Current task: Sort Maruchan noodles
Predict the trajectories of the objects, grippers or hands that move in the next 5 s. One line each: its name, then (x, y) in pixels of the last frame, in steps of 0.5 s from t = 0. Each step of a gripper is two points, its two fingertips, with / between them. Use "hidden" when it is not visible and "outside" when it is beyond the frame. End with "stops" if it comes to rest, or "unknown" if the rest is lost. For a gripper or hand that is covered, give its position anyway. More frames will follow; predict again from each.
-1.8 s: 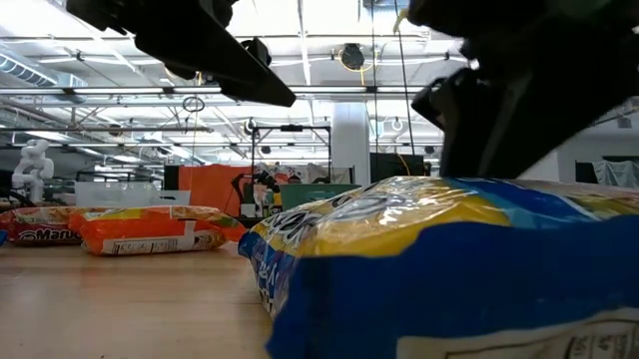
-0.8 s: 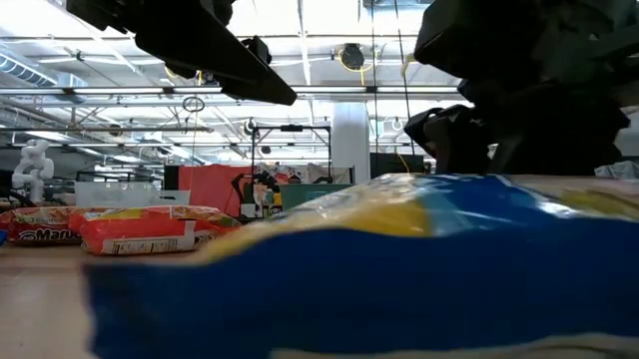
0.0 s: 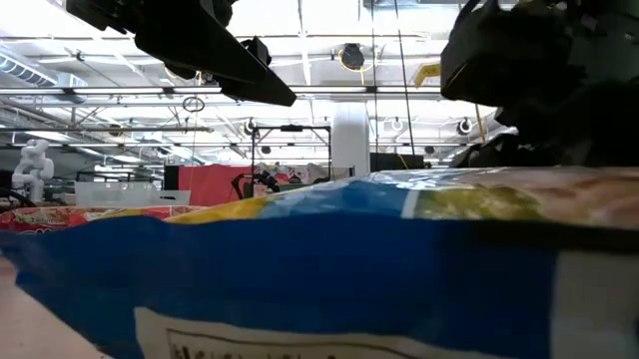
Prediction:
blue and yellow soy sauce ramen packet: (374, 275) (379, 267) (384, 267) (384, 267) (392, 265) (399, 263) (405, 245) (409, 162) (413, 111) (418, 94) (419, 74)
robot's left gripper: (292, 98)/(260, 74) (290, 100)/(258, 77) (290, 100)/(258, 77) (281, 113)/(247, 94) (283, 111)/(249, 91) (283, 111)/(248, 91) (274, 113)/(237, 90) (299, 94)/(282, 76) (308, 67)/(293, 46) (325, 68)/(305, 45) (331, 85)/(313, 66)
robot's right gripper: (561, 247)/(519, 255) (637, 210)/(586, 241) outside/(608, 239) outside outside/(627, 300) (599, 267)/(597, 270) (461, 168)/(461, 168) (419, 49)/(419, 49) (406, 35)/(406, 35) (405, 11)/(405, 11) outside

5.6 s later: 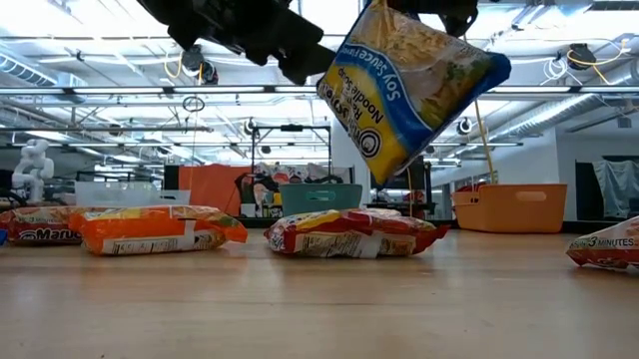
blue and yellow soy sauce ramen packet: (409, 86) (410, 84) (408, 81) (408, 83) (409, 83) (410, 76) (415, 58) (413, 46) (395, 92) (389, 173) (406, 193)
robot's left gripper: (342, 63)/(317, 37) (352, 60)/(319, 31) (359, 38)/(322, 6) (349, 30)/(333, 16) (348, 30)/(335, 19) (350, 46)/(335, 24) (355, 73)/(330, 39) (360, 65)/(342, 40) (356, 70)/(350, 60) (354, 84)/(349, 76) (342, 121)/(340, 114)
robot's right gripper: (393, 4)/(393, 4) (392, 2)/(392, 2) (391, 1)/(391, 1) (391, 1)/(391, 1) (391, 1)/(391, 1) (388, 6)/(388, 6) outside outside outside outside/(394, 9) (434, 82)/(454, 106)

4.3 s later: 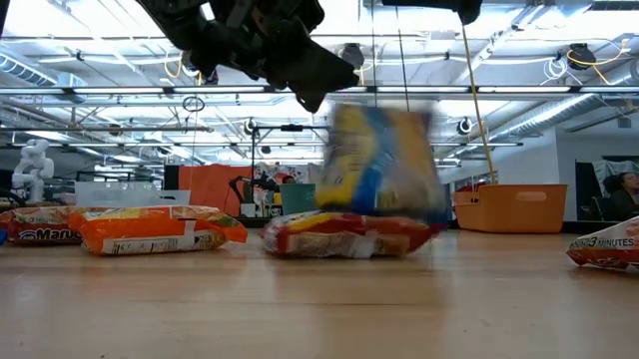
blue and yellow soy sauce ramen packet: (381, 165) (399, 185) (417, 205) (431, 221) (431, 221) (432, 221) (431, 219) (426, 209) (421, 199) (407, 153) (423, 120)
robot's left gripper: (354, 81)/(349, 72) (350, 102)/(347, 94) (335, 132)/(333, 125) (334, 132)/(332, 126) (330, 136)/(328, 130) (329, 138)/(327, 131) (334, 130)/(331, 124) (334, 130)/(331, 123) (333, 131)/(331, 124) (331, 133)/(329, 127) (310, 148)/(305, 144)
robot's right gripper: outside/(386, 1) (406, 21)/(419, 57) (441, 132)/(465, 147) (434, 178)/(456, 197) (428, 178)/(444, 201) (444, 196)/(461, 219) (427, 198)/(440, 226) (428, 213)/(435, 228) (417, 187)/(418, 189) (409, 109)/(409, 109) (430, 74)/(430, 75)

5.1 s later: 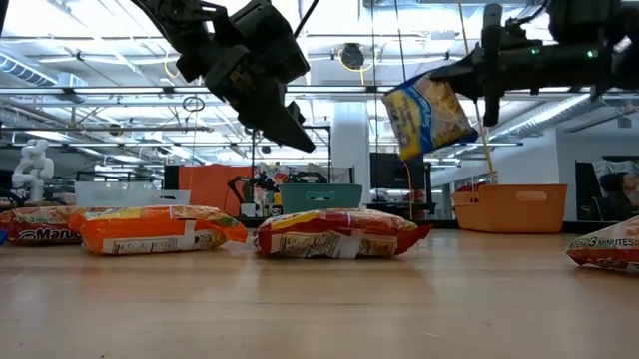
blue and yellow soy sauce ramen packet: (427, 116) (440, 88) (450, 114) (459, 141) (468, 156) (476, 164) (484, 171) (490, 181) (494, 200) stops
robot's left gripper: (310, 148)/(305, 143) (311, 148)/(305, 143) (310, 148)/(305, 143) (310, 148)/(305, 143) (305, 153)/(300, 147) (300, 152)/(294, 146) (299, 152)/(293, 146) (300, 152)/(293, 146) (300, 152)/(293, 147) (296, 156)/(290, 151) (284, 172)/(281, 168)
robot's right gripper: (432, 75)/(432, 75) (436, 50)/(436, 50) (453, 89)/(453, 89) (448, 114)/(448, 114) (465, 128)/(465, 128) (469, 132)/(469, 132) (473, 137)/(474, 137) (469, 132)/(483, 141) (457, 86)/(470, 98) (429, 78)/(436, 97) (419, 84)/(425, 102)

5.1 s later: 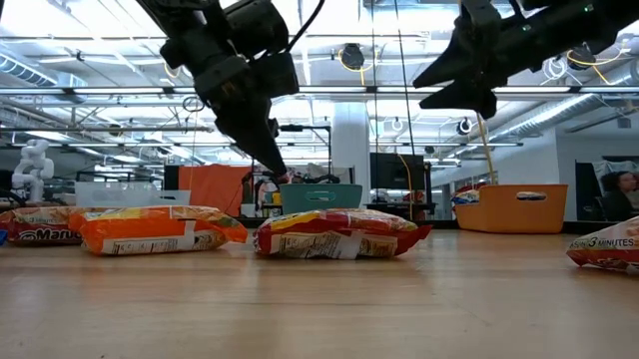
robot's left gripper: (282, 172)/(279, 168) (236, 142)/(227, 134) (64, 140)/(37, 130) outside outside outside outside outside outside outside outside
robot's right gripper: (416, 82)/(423, 101) (411, 79)/(417, 99) (383, 51)/(394, 77) (304, 2)/(320, 33) outside outside outside outside stops

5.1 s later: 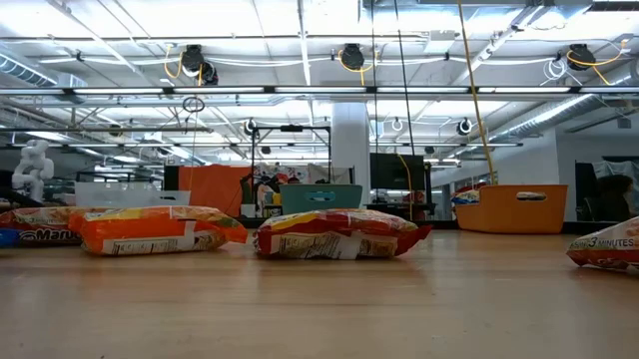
blue and white ramen packet: (5, 237) (21, 174) (36, 108) (48, 22) (127, 23) (186, 30) (212, 14) (231, 3) (234, 0) (263, 1) (275, 2)
robot's left gripper: outside outside (29, 97)/(27, 96) outside outside (205, 1)/(205, 1) outside outside outside outside outside
robot's right gripper: outside outside outside outside outside outside/(391, 19) (400, 13)/(404, 37) (396, 1)/(400, 34) outside outside outside

